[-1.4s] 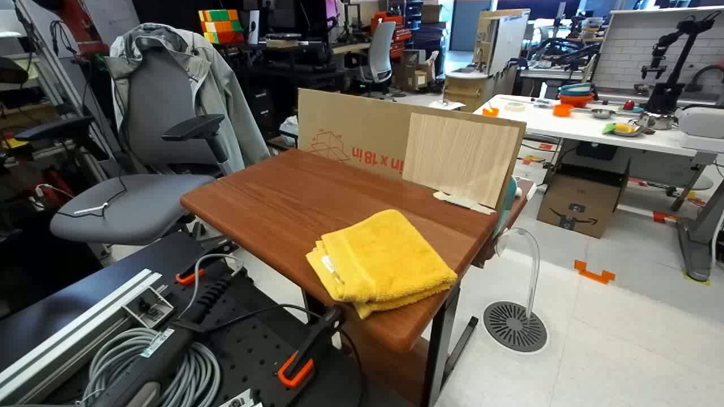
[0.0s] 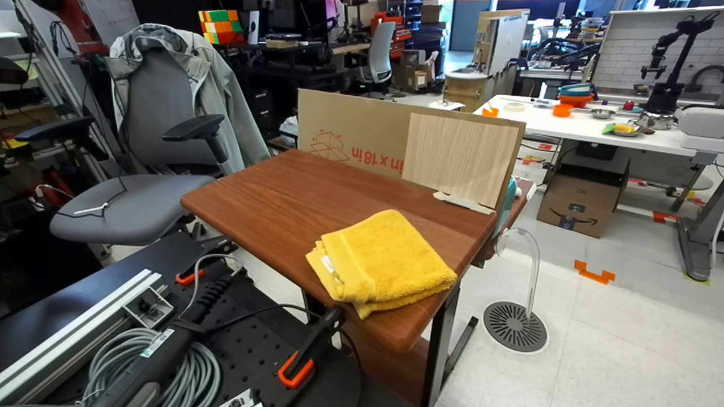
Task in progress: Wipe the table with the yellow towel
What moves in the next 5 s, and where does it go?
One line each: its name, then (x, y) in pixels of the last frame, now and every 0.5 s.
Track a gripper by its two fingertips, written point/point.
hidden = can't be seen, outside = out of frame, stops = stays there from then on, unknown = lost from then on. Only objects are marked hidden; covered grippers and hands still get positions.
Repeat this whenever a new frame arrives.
yellow towel: (381, 261) (381, 261) (381, 261) (381, 261) (380, 262) (379, 262) (384, 264) (405, 267) (419, 260) (395, 226) (333, 199)
gripper: (365, 5)/(324, 3) (393, 38)/(355, 28) (397, 108)/(365, 100) (399, 217)/(372, 196) (405, 240)/(380, 208) (392, 238)/(371, 208) (370, 288)/(355, 255) (393, 291)/(382, 254) (410, 286)/(399, 249) (383, 246)/(371, 218) (329, 219)/(313, 197)

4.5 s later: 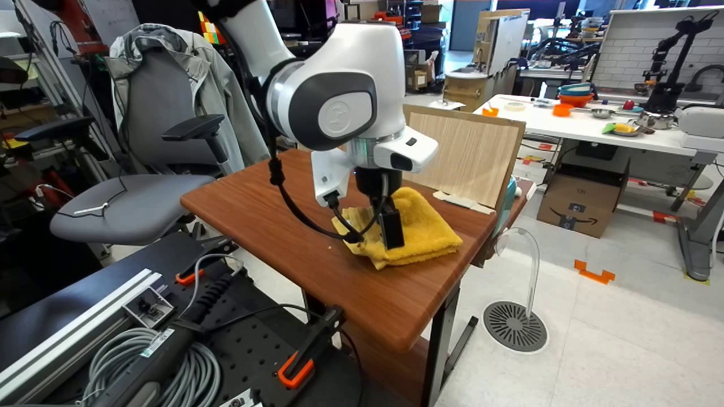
yellow towel: (399, 228) (333, 199) (334, 199) (300, 191) (296, 186) (339, 185) (381, 185) (411, 198) (409, 219) (361, 215) (313, 212)
gripper: (387, 249)/(375, 220) (331, 220)/(316, 198) (331, 218)/(315, 197) (308, 212)/(290, 194) (266, 202)/(245, 186) (286, 189)/(264, 174) (353, 185)/(333, 170) (430, 226)/(410, 204) (393, 241)/(374, 219) (308, 240)/(286, 222) (275, 202)/(250, 189)

